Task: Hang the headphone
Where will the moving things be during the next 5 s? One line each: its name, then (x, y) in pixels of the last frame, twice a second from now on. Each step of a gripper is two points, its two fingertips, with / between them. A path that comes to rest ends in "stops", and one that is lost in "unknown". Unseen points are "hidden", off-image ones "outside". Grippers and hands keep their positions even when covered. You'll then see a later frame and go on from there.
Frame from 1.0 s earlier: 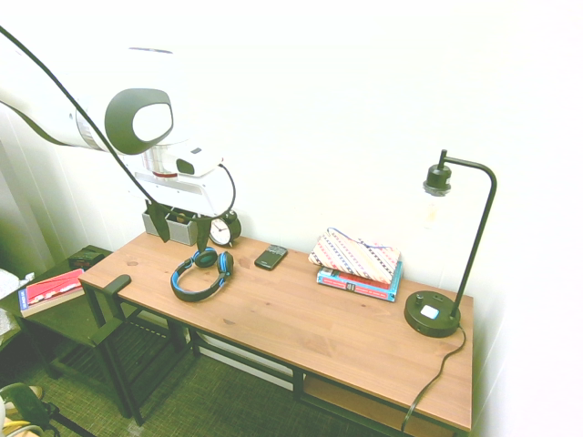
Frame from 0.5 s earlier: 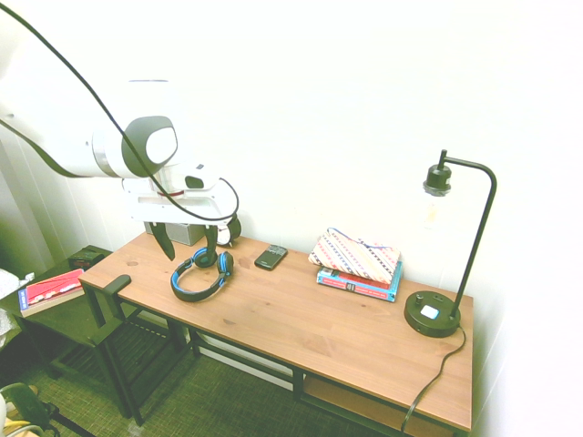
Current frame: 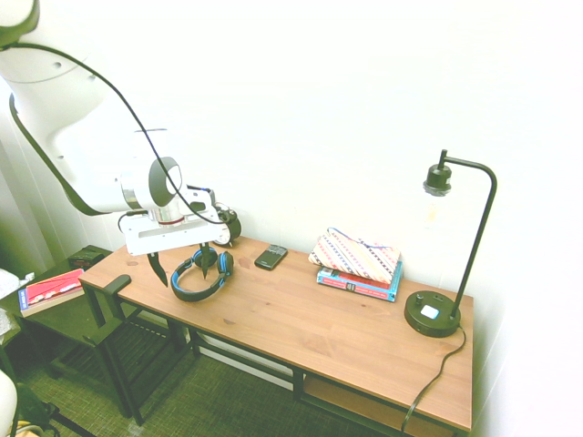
black and blue headphones: (202, 274) (202, 274) (202, 274) (201, 274) (199, 266) (198, 244) (149, 236) (108, 290) (96, 318) (99, 329) (103, 335)
gripper: (205, 274)/(170, 282) (196, 274)/(165, 286) (186, 278)/(155, 290) (181, 287)/(163, 294) (179, 291)/(170, 294) (170, 258)/(169, 258) (122, 236)/(120, 236) (84, 282)/(83, 281) (76, 308)/(75, 307) (86, 313)/(85, 313) (82, 325)/(82, 324)

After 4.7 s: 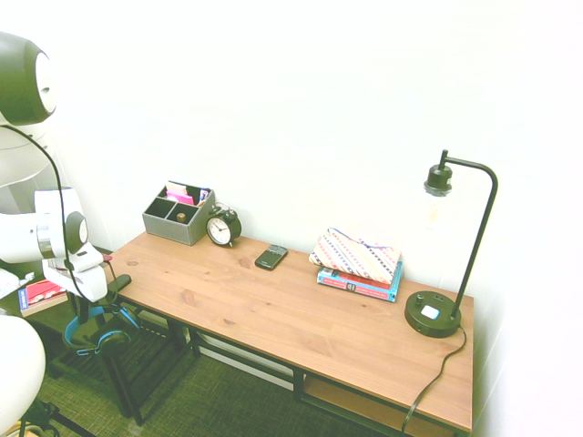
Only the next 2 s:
black and blue headphones: (101, 331) (103, 337) (102, 343) (100, 348) (108, 346)
gripper: (84, 318)/(83, 318) (83, 328)/(82, 327) (86, 328)/(83, 326) (121, 294)/(107, 292) (186, 224)/(156, 224)

